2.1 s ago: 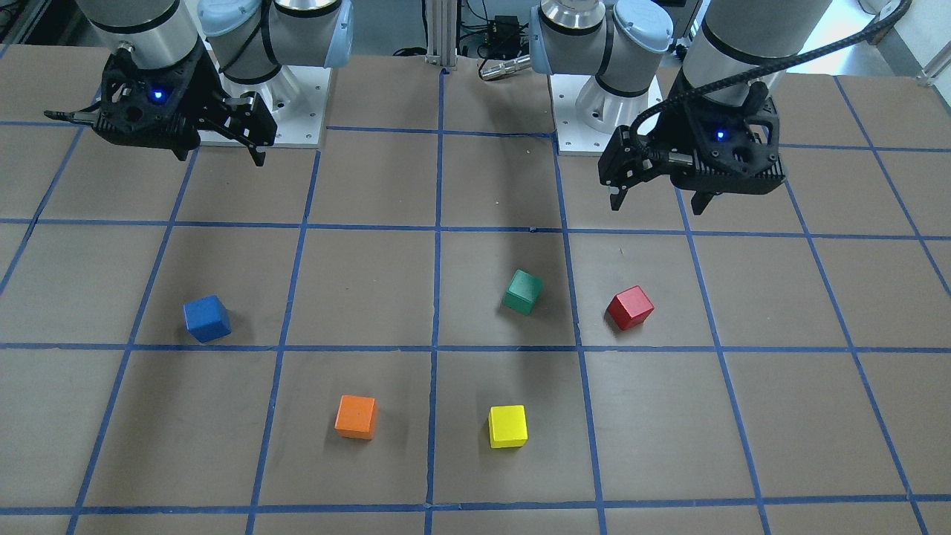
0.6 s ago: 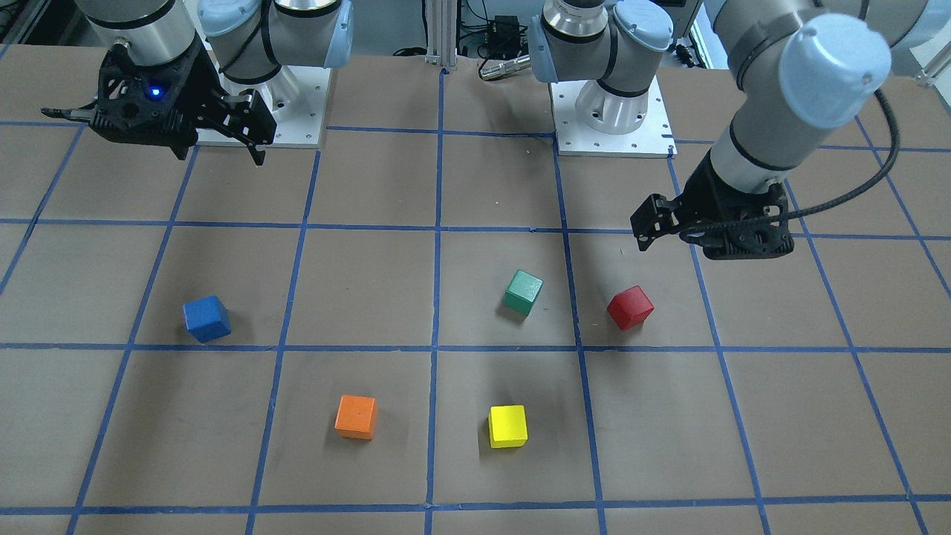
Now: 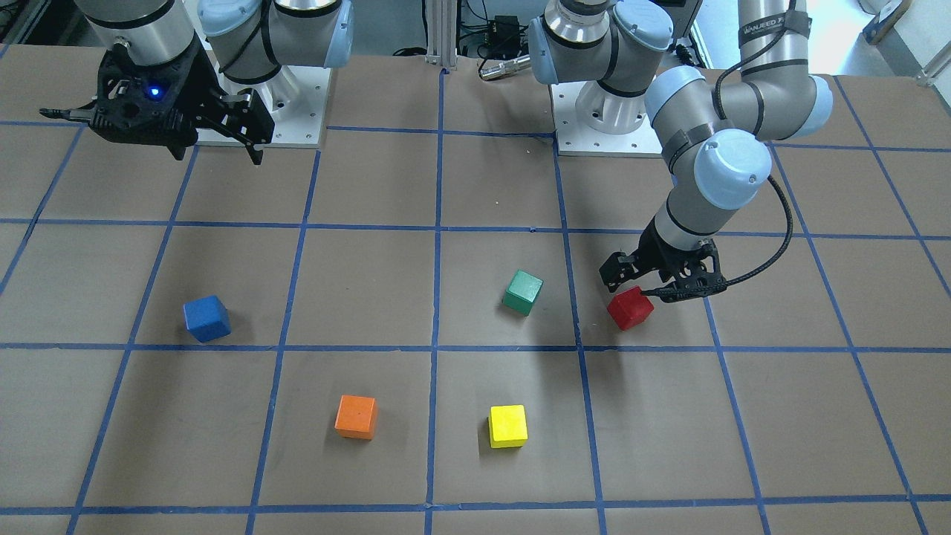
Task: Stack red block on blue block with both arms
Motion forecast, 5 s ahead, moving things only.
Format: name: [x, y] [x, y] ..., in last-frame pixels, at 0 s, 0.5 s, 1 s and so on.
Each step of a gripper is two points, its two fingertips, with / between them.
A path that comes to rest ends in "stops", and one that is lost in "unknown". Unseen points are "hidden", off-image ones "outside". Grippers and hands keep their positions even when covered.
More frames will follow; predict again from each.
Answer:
red block: [630, 308] [630, 308] [637, 312] [573, 323] [490, 335] [448, 342] [437, 345] stops
robot's left gripper: [659, 278]/[612, 287] [647, 292]/[603, 301] [647, 304]/[619, 308] [584, 314]/[552, 312] [492, 326]/[459, 323] [459, 334]/[428, 332] [482, 331]/[428, 327] [602, 298]/[539, 291] [660, 221]/[591, 215] [674, 201]/[602, 196] [674, 204]/[603, 199]
robot's right gripper: [257, 160]/[186, 156] [256, 160]/[185, 157] [253, 159]/[181, 156] [250, 156]/[177, 152] [251, 150]/[178, 146] [250, 151]/[178, 147] [254, 153]/[183, 149] [250, 157]/[180, 153] [228, 161]/[159, 154] [231, 171]/[163, 163] [279, 218]/[214, 213]

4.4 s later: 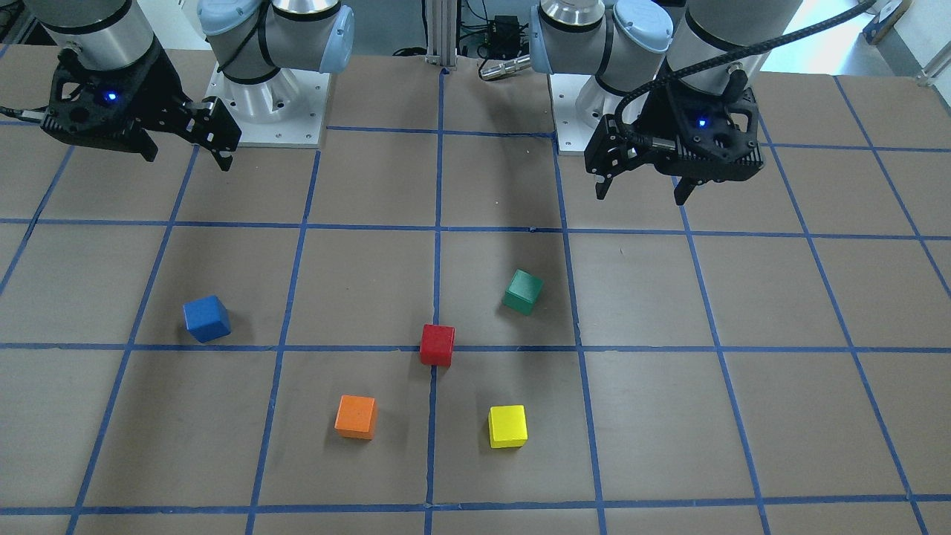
red block: [437, 345] [437, 345] [437, 345] [437, 345] [437, 345] [437, 345] [437, 345] [390, 335] [320, 320] [254, 307] [207, 306]
robot's right gripper: [227, 167]/[158, 159] [266, 204]/[202, 197] [350, 264]/[287, 263] [409, 295]/[350, 292] [457, 318]/[400, 312] [469, 331]/[414, 325] [466, 337]/[414, 330] [455, 341]/[423, 337] [410, 325]/[376, 320] [266, 298]/[228, 293] [184, 296]/[145, 299]

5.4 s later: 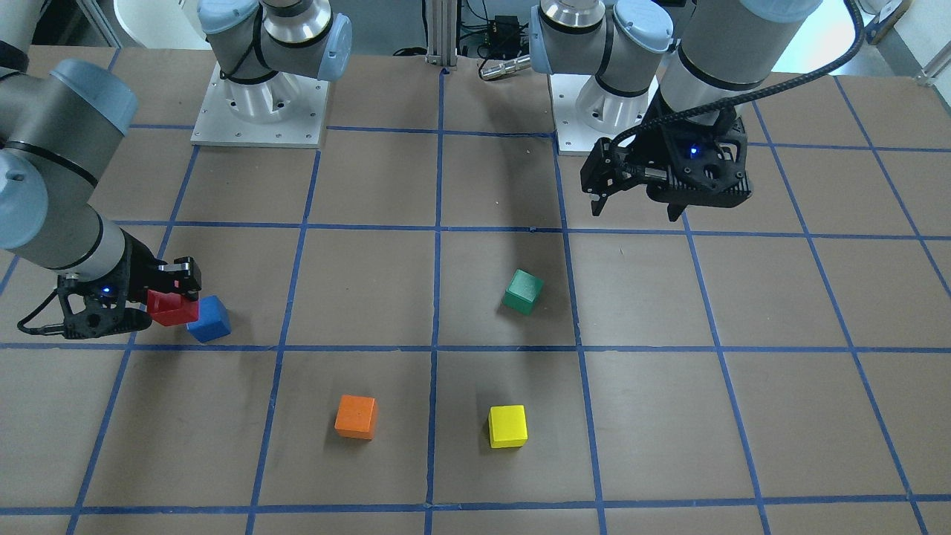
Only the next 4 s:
red block: [172, 305] [184, 307] [190, 306] stops
robot's right gripper: [193, 296]/[157, 301] [205, 300]/[171, 307] [211, 297]/[177, 304] [213, 295]/[172, 303] [208, 275]/[146, 287] [185, 202]/[114, 206] [254, 181]/[183, 175] [288, 173]/[216, 170] [286, 171]/[214, 168]

